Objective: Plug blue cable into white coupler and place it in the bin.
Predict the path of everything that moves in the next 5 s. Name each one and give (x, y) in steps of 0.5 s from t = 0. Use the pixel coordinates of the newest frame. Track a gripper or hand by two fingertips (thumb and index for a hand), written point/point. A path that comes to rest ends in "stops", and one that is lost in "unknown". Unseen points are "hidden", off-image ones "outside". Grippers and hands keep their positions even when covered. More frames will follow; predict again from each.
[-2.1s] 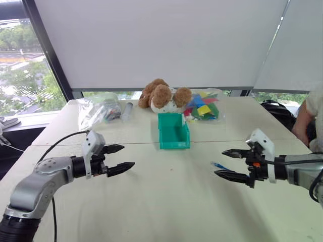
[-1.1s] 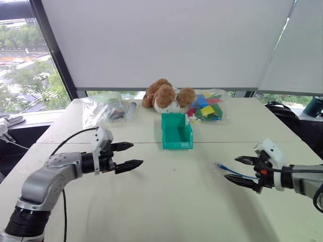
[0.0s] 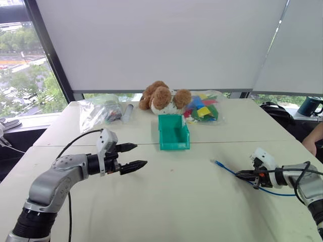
blue cable: (252, 184) (212, 184) (190, 192) (189, 191) (191, 191) (191, 171) (197, 143) (194, 144) (196, 137) (201, 124) (195, 120)
left gripper: (138, 145)/(147, 162) (140, 150)/(148, 168) (146, 164)/(150, 187) (153, 177)/(152, 199) (158, 184)/(157, 196) (162, 172)/(162, 175) (168, 152)/(168, 156) (166, 153)/(167, 158) (161, 152)/(163, 159) (136, 148)/(144, 167) (115, 149)/(127, 163)
right gripper: (236, 173)/(235, 176) (196, 178)/(196, 180) (178, 183)/(178, 193) (184, 173)/(185, 194) (191, 171)/(190, 194) (185, 172)/(181, 188) (170, 158)/(170, 160) (168, 147)/(170, 152) (170, 149)/(171, 151) (172, 143)/(173, 145) (166, 143)/(167, 145)
human hand: (316, 150)/(314, 156) (310, 147)/(308, 152) (313, 147)/(312, 153) (317, 147)/(314, 154) (321, 148)/(318, 156) stops

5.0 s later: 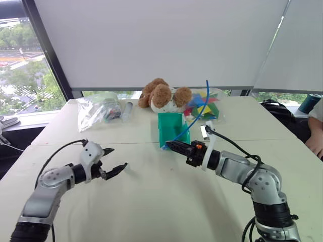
blue cable: (195, 120) (195, 120) (188, 118) (169, 137) (160, 146) (160, 150) (157, 155) (150, 163) (149, 168) (145, 175) (147, 165)
white coupler: (126, 168) (126, 168) (152, 174) (167, 181) (170, 181) (170, 181) (169, 181) (167, 182) (165, 185) (164, 188) (164, 180)
left gripper: (115, 149)/(127, 163) (122, 160)/(133, 170) (157, 172)/(159, 178) (172, 180)/(173, 187) (174, 180)/(175, 188) (174, 180)/(175, 188) (174, 181)/(175, 188) (171, 182)/(172, 188) (170, 185)/(171, 191) (163, 178)/(166, 193) (155, 170)/(159, 192)
right gripper: (166, 143)/(167, 145) (166, 142)/(167, 144) (171, 152)/(170, 155) (170, 168)/(169, 171) (165, 172)/(164, 176) (166, 173)/(166, 177) (166, 174)/(166, 178) (163, 175)/(164, 178) (161, 178)/(162, 181) (160, 184)/(161, 187) (161, 176)/(162, 179)

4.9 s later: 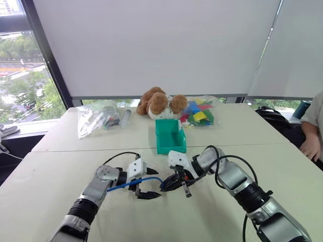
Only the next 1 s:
blue cable: (142, 180) (167, 105) (170, 105)
white coupler: (164, 191) (167, 140) (172, 137)
left gripper: (158, 173)/(161, 195) (141, 160)/(149, 178) (134, 154)/(145, 169)
right gripper: (160, 188)/(161, 191) (168, 131)/(167, 133) (170, 120)/(168, 123)
human hand: (320, 155)/(314, 162) (322, 151)/(318, 158) (322, 148)/(317, 156)

